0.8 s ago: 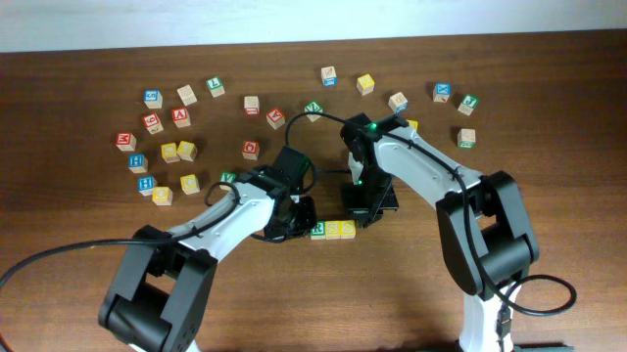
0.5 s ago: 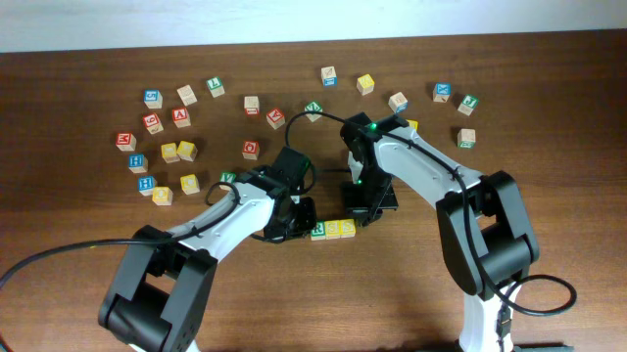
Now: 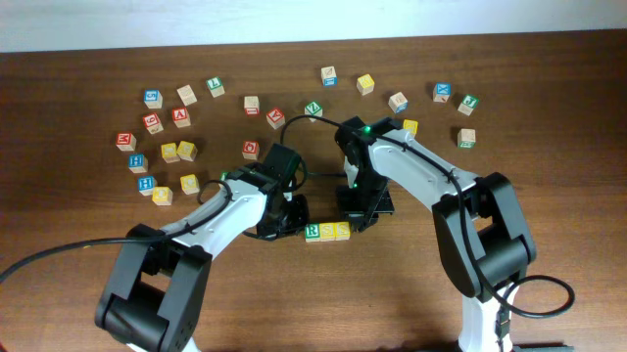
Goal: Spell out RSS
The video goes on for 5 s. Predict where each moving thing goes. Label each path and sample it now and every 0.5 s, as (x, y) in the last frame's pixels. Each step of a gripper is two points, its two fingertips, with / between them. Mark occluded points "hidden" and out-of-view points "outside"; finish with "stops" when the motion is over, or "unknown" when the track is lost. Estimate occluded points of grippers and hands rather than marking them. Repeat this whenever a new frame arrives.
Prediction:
robot's left gripper: (298, 229)/(298, 229) (296, 231)/(296, 231) (296, 231)/(296, 231) (279, 225)/(279, 225) (193, 205)/(240, 185) (193, 205)/(240, 185) (193, 205)/(240, 185) (193, 205)/(240, 185) (193, 205)/(240, 185) (193, 205)/(240, 185) (185, 227)/(234, 220)
robot's right gripper: (353, 231)/(354, 231) (349, 232)/(349, 232) (349, 233)/(349, 233) (370, 213)/(374, 213) (434, 251)/(493, 247) (423, 223)/(477, 223) (444, 218)/(497, 213) (441, 211)/(491, 208) stops

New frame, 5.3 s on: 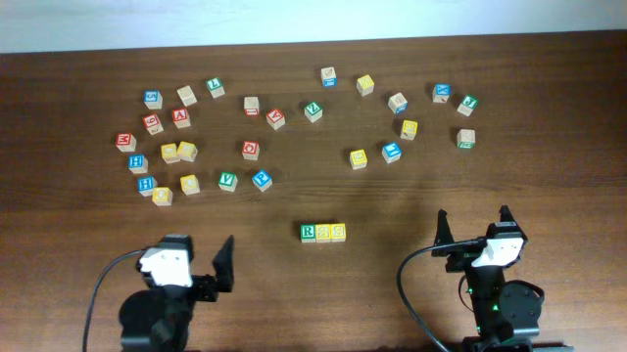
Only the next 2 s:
robot's left gripper: (175, 236)/(227, 238) (160, 223)/(214, 224) (147, 227)/(200, 221) stops

